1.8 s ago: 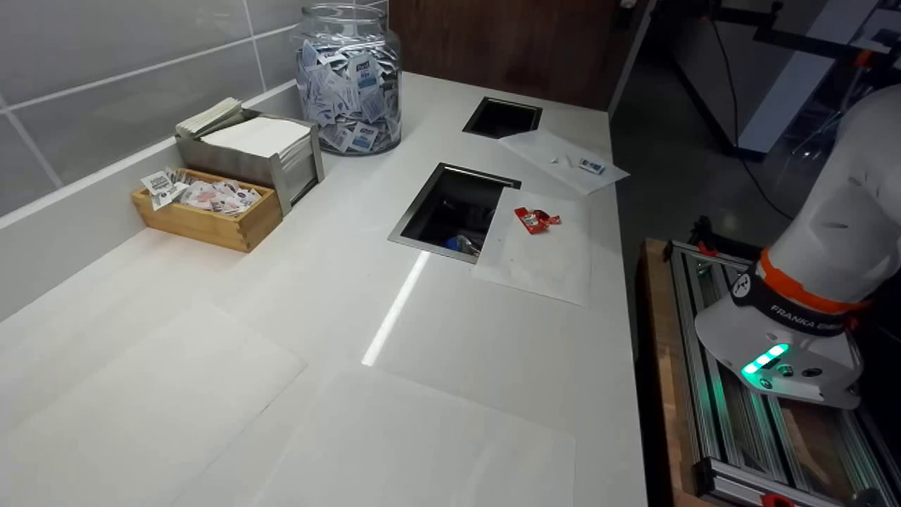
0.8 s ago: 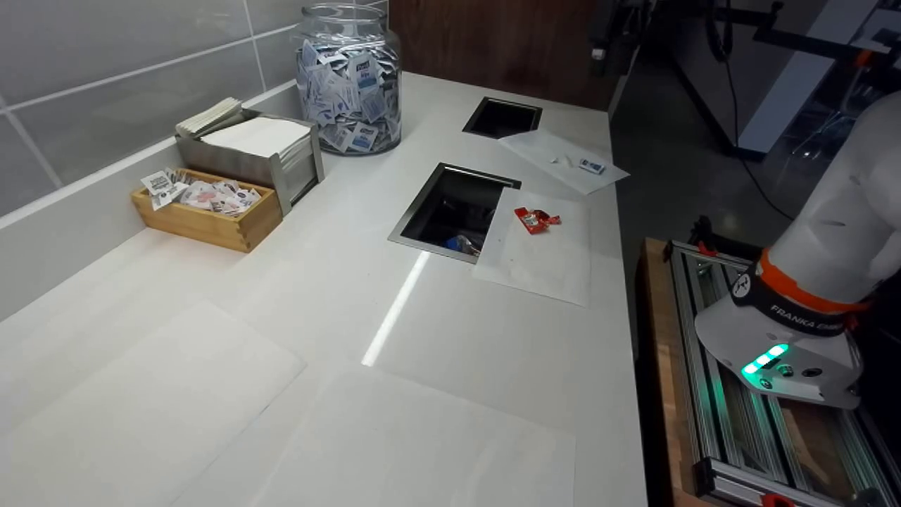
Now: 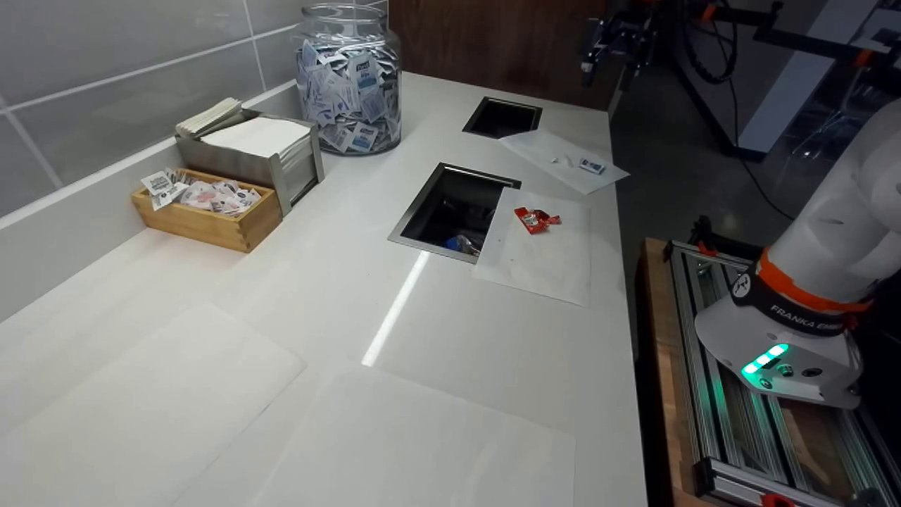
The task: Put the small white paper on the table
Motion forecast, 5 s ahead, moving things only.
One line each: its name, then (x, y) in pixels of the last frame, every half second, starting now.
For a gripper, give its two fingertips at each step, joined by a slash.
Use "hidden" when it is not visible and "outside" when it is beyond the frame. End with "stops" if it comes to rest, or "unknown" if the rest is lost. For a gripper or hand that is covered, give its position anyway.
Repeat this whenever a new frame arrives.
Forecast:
gripper: (623, 91)/(588, 88) (609, 114)/(572, 110) (594, 121)/(556, 119) (588, 133)/(550, 133) (586, 143)/(549, 146) (586, 152)/(550, 155) (581, 159)/(556, 161) (568, 159)/(565, 160) (564, 151)/(564, 152) (573, 144)/(558, 146) (588, 144)/(553, 148)

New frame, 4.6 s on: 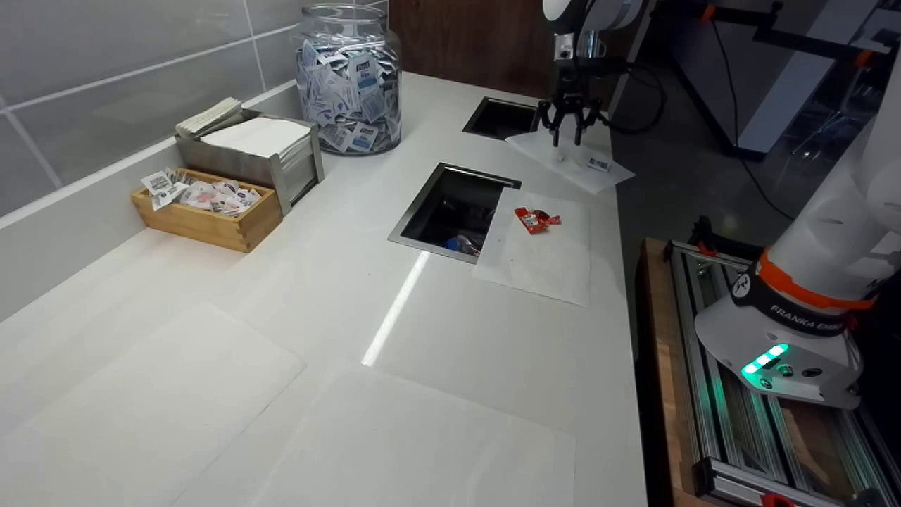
small white paper: (573, 156) (573, 156) (573, 156) (574, 158) (575, 159) (573, 150) (568, 137) (564, 124) (557, 113) (533, 113) (508, 125)
gripper: (577, 144)/(558, 146) (590, 145)/(554, 149) (594, 151)/(562, 156) (590, 157)/(570, 161) (580, 160)/(579, 161) (577, 144)/(576, 145) (574, 120)/(573, 120) (574, 113)/(573, 113) (561, 110)/(560, 110) (535, 107)/(534, 107) (511, 123)/(510, 123)

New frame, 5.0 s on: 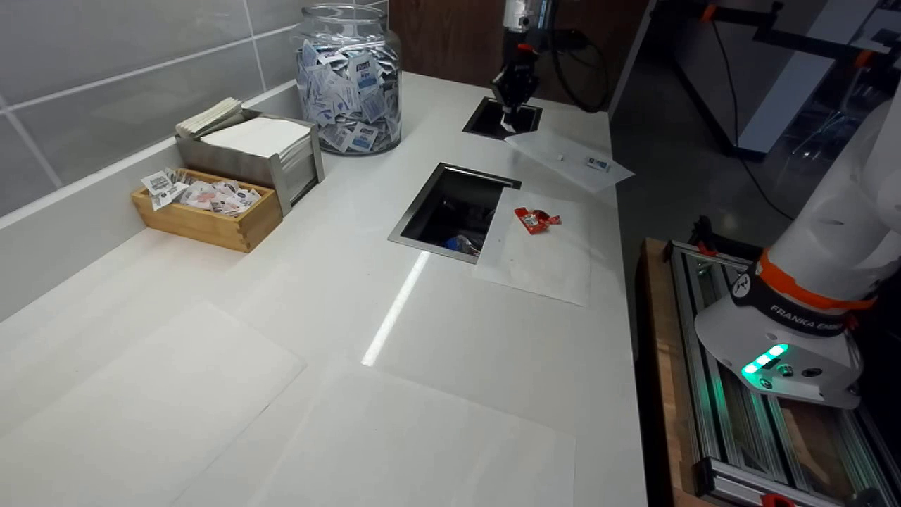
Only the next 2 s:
small white paper: (508, 125) (497, 138) (478, 157) stops
gripper: (511, 123)/(510, 123) (507, 133)/(498, 135) (515, 121)/(491, 127) (523, 109)/(496, 114) (557, 87)/(526, 87)

